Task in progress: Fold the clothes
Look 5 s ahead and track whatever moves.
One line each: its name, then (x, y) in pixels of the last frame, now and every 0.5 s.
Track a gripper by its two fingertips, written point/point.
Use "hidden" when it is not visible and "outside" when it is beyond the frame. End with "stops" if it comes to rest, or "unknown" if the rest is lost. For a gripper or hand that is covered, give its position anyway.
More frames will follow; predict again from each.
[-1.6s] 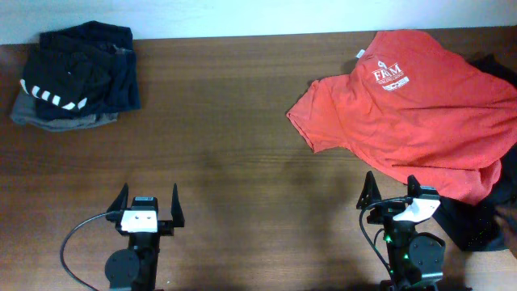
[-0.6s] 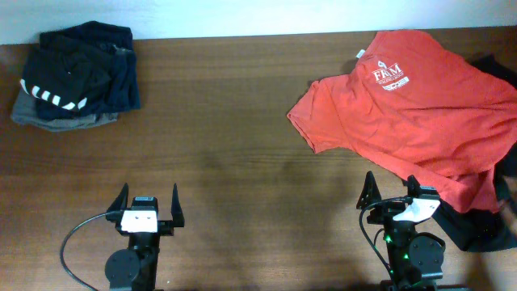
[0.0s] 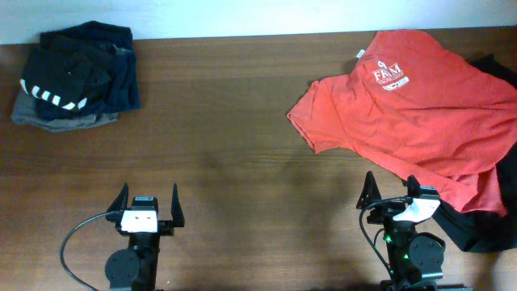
robot's left gripper: (126, 186)/(171, 185) (126, 186)/(171, 185) (126, 186)/(171, 185) (126, 186)/(171, 185) (126, 186)/(171, 185) (126, 186)/(171, 185) (126, 186)/(171, 185) (126, 186)/(171, 185) (126, 186)/(171, 185) (115, 174)/(166, 175) (135, 110)/(183, 126)
robot's right gripper: (370, 173)/(409, 177) (370, 173)/(409, 177) (370, 173)/(409, 177) (370, 173)/(409, 177) (370, 173)/(409, 177) (373, 169)/(413, 173) (396, 166)/(446, 173) (397, 143)/(438, 150) (404, 138)/(441, 151) (398, 128)/(432, 143) (406, 124)/(439, 142)

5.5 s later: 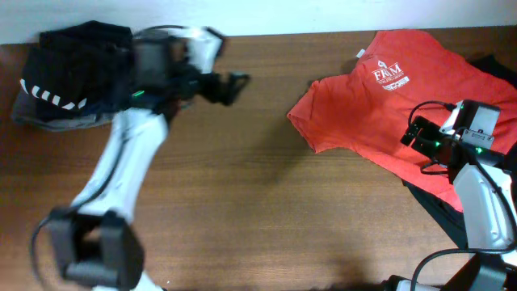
red t-shirt with white logo: (421, 116) (421, 116) (421, 116) (421, 116) (418, 115) (389, 105) (316, 94) (310, 94) (310, 94) (310, 94) (298, 106)
robot's left gripper: (220, 58)/(251, 76) (275, 78)/(302, 100) (293, 86)/(319, 109) (292, 96)/(317, 118) (302, 108)/(302, 108) (250, 77)/(250, 77) (178, 72)/(179, 72) (174, 72)/(174, 72) (174, 72)/(174, 72) (174, 75)/(174, 75) (153, 111)/(153, 110)
robot's right gripper: (409, 130)/(443, 149) (410, 131)/(444, 150) (409, 131)/(443, 150) (407, 132)/(441, 152) (406, 135)/(440, 154) (399, 132)/(431, 151) (363, 150)/(393, 170) (330, 176)/(360, 198) (341, 175)/(364, 190) (352, 183)/(353, 184) (373, 197)/(373, 197)

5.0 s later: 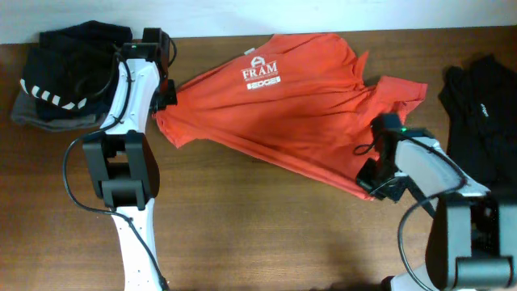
red t-shirt with white logo: (298, 106) (294, 114) (292, 117) (290, 121) (288, 125) stops
robot's left gripper: (153, 111)/(153, 110) (144, 121)/(144, 121) (142, 126)/(142, 126) (127, 127)/(166, 121) (170, 56)/(206, 54) (185, 18)/(222, 24) (184, 13)/(221, 20) (208, 44)/(234, 49) (263, 69)/(281, 79) (265, 75)/(277, 82) (246, 69)/(253, 72)
robot's right gripper: (373, 197)/(373, 197) (405, 206)/(405, 206) (418, 197)/(418, 197) (423, 172)/(454, 199) (394, 122)/(426, 144) (401, 99)/(433, 120) (406, 108)/(440, 129) (403, 105)/(435, 125) (386, 116)/(416, 137) (378, 139)/(411, 158) (359, 172)/(366, 176)

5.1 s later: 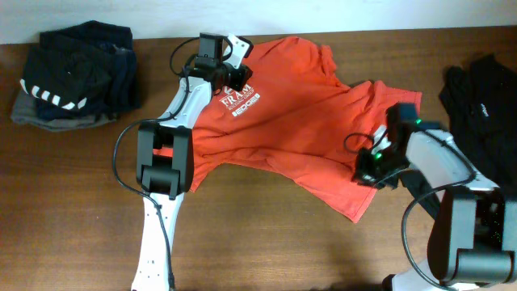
red t-shirt with white logo: (285, 123) (280, 120) (264, 119) (254, 118) (254, 119) (254, 119) (254, 119) (267, 121) (275, 123) stops
robot's left gripper: (244, 68)/(251, 72) (224, 65)/(232, 68) (177, 67)/(186, 68) (162, 80)/(170, 79) (150, 91)/(181, 86) (151, 95)/(182, 89) (151, 95)/(182, 89) (151, 98)/(183, 93) (149, 104)/(182, 98) (174, 96)/(183, 95) (202, 117)/(202, 117)
robot's right gripper: (353, 180)/(358, 183) (348, 196)/(352, 198) (358, 192)/(361, 194) (391, 147)/(399, 152) (370, 122)/(375, 125) (350, 134)/(352, 134) (356, 136)/(357, 136) (386, 143)/(391, 145) (401, 127)/(433, 137) (396, 135)/(429, 146) (394, 132)/(427, 143)

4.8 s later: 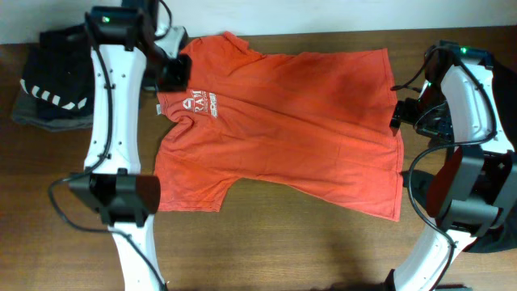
red t-shirt with white logo: (275, 123) (275, 123) (275, 123) (267, 130) (264, 132) (264, 133) (264, 133) (264, 133) (262, 136) (259, 140) (258, 141)
robot's left gripper: (185, 92)/(185, 92) (207, 145)/(207, 145) (204, 149)/(204, 149) (185, 166)/(185, 166) (175, 187)/(175, 187) (179, 175)/(179, 175) (174, 151)/(174, 151) (174, 156)/(174, 156) (173, 170)/(173, 170) (172, 195)/(172, 195) (156, 199)/(156, 199)
robot's right gripper: (395, 135)/(428, 145) (392, 131)/(425, 142) (390, 128)/(422, 140) (390, 128)/(422, 140) (390, 128)/(422, 140) (389, 123)/(421, 135) stops

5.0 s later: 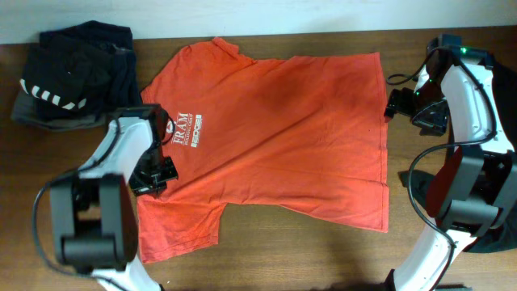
robot's left gripper: (156, 199)/(156, 199) (137, 196)/(173, 180) (132, 207)/(170, 188) (138, 229)/(174, 208) (142, 238)/(175, 219) (139, 261)/(173, 241) (145, 266)/(176, 245) (153, 258)/(177, 241) (168, 249)/(168, 249) (150, 266)/(177, 246) (155, 273)/(182, 241)
robot's right gripper: (386, 120)/(420, 133) (394, 118)/(428, 134) (380, 165)/(415, 187) (356, 189)/(385, 216) (350, 209)/(379, 236) (350, 209)/(377, 237) (353, 210)/(375, 234) (353, 210)/(375, 234) (356, 213)/(369, 227) (350, 204)/(365, 221) (350, 204)/(365, 221)

